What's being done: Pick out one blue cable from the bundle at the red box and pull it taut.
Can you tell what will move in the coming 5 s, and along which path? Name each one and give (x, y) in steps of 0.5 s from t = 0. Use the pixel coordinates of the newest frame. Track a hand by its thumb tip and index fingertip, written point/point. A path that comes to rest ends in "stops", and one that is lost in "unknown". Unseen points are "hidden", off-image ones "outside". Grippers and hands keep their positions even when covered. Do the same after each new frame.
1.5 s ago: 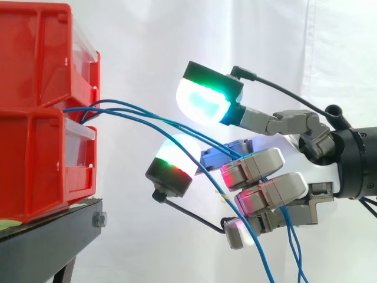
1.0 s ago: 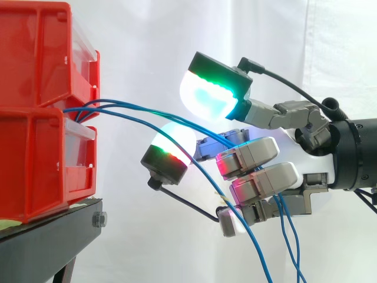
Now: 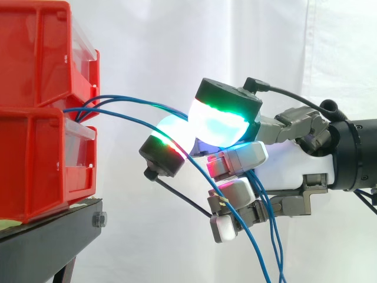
blue cable with small tape mark: (209, 133) (210, 133) (211, 133) (213, 133) (215, 132) (220, 133) (222, 135) (221, 134) (224, 134) (227, 135) (227, 135)
five-fingered robot hand: (207, 136)/(178, 124) (203, 128)/(181, 125) (199, 120)/(183, 125) (197, 116)/(186, 125) (198, 114)/(187, 124) (195, 109)/(187, 123) (196, 112)/(189, 124) (197, 110)/(190, 124) (198, 105)/(187, 125) (195, 111)/(191, 125) (200, 113)/(192, 123)

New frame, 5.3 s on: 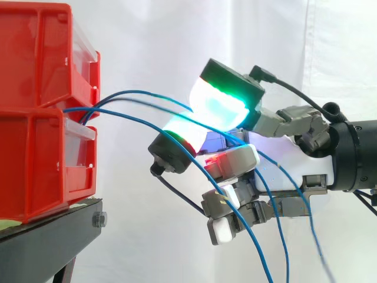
blue cable: (211, 126) (210, 124) (211, 120) (217, 108) (217, 112) (212, 115) (209, 116) (211, 119) (219, 123) (224, 117) (224, 107)
blue cable with small tape mark: (228, 136) (233, 139) (234, 142) (224, 145) (233, 140) (235, 138) (238, 136) (175, 162) (98, 196) (104, 195) (105, 198)
blue cable with yellow tape: (197, 164) (197, 164) (197, 164) (196, 164) (196, 164) (197, 164) (197, 164) (188, 164) (182, 163) (189, 162) (190, 163)
five-fingered robot hand: (206, 117)/(193, 121) (208, 120)/(193, 120) (211, 125)/(194, 115) (214, 130)/(195, 103) (205, 110)/(190, 105) (201, 94)/(188, 107) (196, 97)/(187, 107) (205, 107)/(193, 113) (222, 118)/(206, 123) (228, 112)/(213, 117) (227, 104)/(211, 106)

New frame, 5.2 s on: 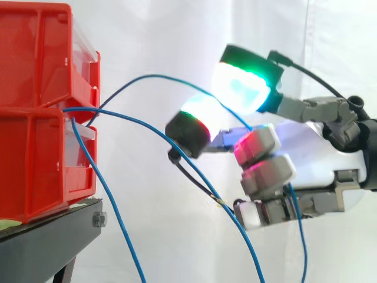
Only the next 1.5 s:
five-fingered robot hand: (227, 103)/(210, 103) (227, 99)/(208, 100) (226, 96)/(207, 97) (226, 94)/(206, 94)

